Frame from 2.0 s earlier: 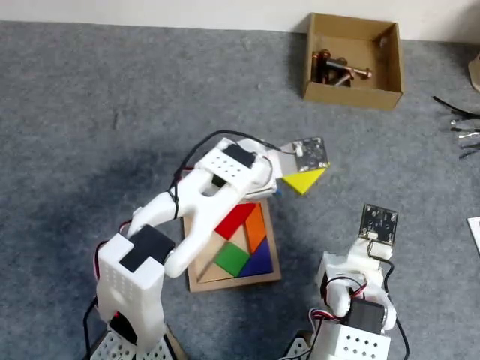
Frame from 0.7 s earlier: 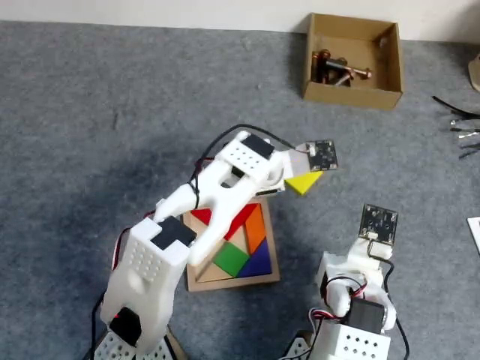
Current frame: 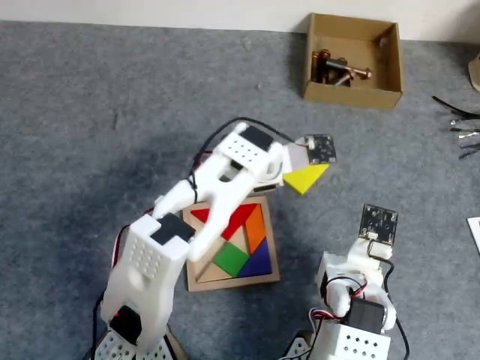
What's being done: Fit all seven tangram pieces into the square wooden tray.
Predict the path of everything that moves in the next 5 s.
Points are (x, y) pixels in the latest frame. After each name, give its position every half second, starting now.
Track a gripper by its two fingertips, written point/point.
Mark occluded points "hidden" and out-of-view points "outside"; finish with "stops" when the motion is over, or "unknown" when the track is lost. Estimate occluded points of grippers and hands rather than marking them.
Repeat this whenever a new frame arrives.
light blue small triangle: hidden (269, 176) (269, 177) (274, 177) (279, 176) (283, 173) stops
left gripper: (262, 170)/(264, 187) (255, 168)/(258, 184) (256, 169)/(260, 186) (263, 169)/(268, 185) (268, 169)/(273, 183) (259, 156)/(266, 169) (254, 140)/(262, 153) (230, 124)/(240, 135) (152, 126)/(165, 134) (85, 171)/(101, 177) (85, 213)/(101, 218)

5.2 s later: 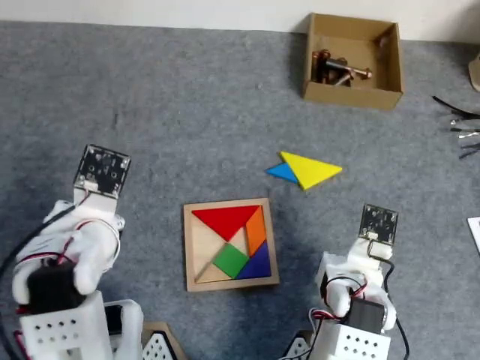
left gripper: (85, 230)/(101, 234) (97, 245)/(113, 248) (113, 250)/(129, 254) (120, 254)/(136, 258) stops
right gripper: (353, 257)/(363, 260) (338, 238)/(365, 240) (339, 245)/(364, 244) (337, 250)/(361, 245) (337, 237)/(363, 229) (332, 204)/(356, 194) (303, 176)/(323, 162) (288, 171)/(303, 154) (281, 178)/(289, 158) (279, 175)/(286, 161) (280, 173)/(285, 164)

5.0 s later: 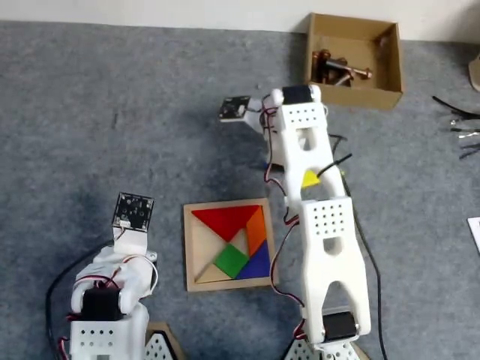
light blue small triangle: (281, 169) (281, 169) (287, 159) hidden hidden hidden (263, 212) (250, 223) (247, 228) (243, 232) hidden
right gripper: (280, 173)/(285, 164) (280, 173)/(286, 165) (285, 163)/(293, 155) (281, 176)/(289, 169) (277, 190)/(286, 183) (273, 203)/(282, 196) (264, 212)/(273, 208) (247, 225)/(256, 222) (244, 230)/(253, 228) (239, 234)/(248, 232) (236, 236)/(246, 233)

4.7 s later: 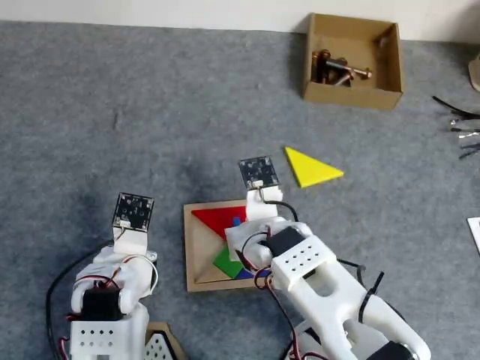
right gripper: (236, 236)/(245, 233) (235, 236)/(247, 233) (248, 225)/(262, 221) (261, 217)/(282, 211) (264, 224)/(288, 216) (265, 225)/(289, 218) (280, 220)/(304, 212) (293, 206)/(316, 196) (296, 187)/(319, 174) (301, 180)/(322, 163) (299, 182)/(317, 164)

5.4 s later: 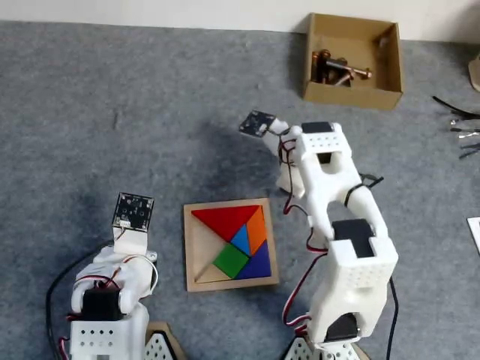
right gripper: (297, 184)/(313, 165) (298, 179)/(314, 159) (300, 177)/(315, 158) (301, 183)/(312, 165) (298, 194)/(308, 178) (296, 202)/(305, 187) (297, 204)/(307, 190) (301, 203)/(310, 190) (301, 203)/(310, 190) (301, 201)/(309, 190) (301, 199)/(308, 189)

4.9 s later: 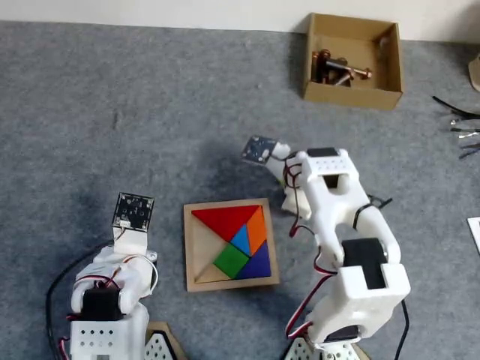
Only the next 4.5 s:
yellow large triangle: (303, 193) (302, 192) (300, 191) (304, 180) (306, 164) (296, 162) (285, 161) (272, 163) (249, 180) (227, 196)
right gripper: (301, 199)/(308, 189) (301, 198)/(308, 188) (299, 196)/(306, 187) (302, 184)/(310, 176) (303, 167)/(311, 160) (293, 166)/(301, 159) (282, 166)/(291, 159) (269, 168)/(279, 162) (247, 185)/(256, 180) (224, 202)/(234, 197)

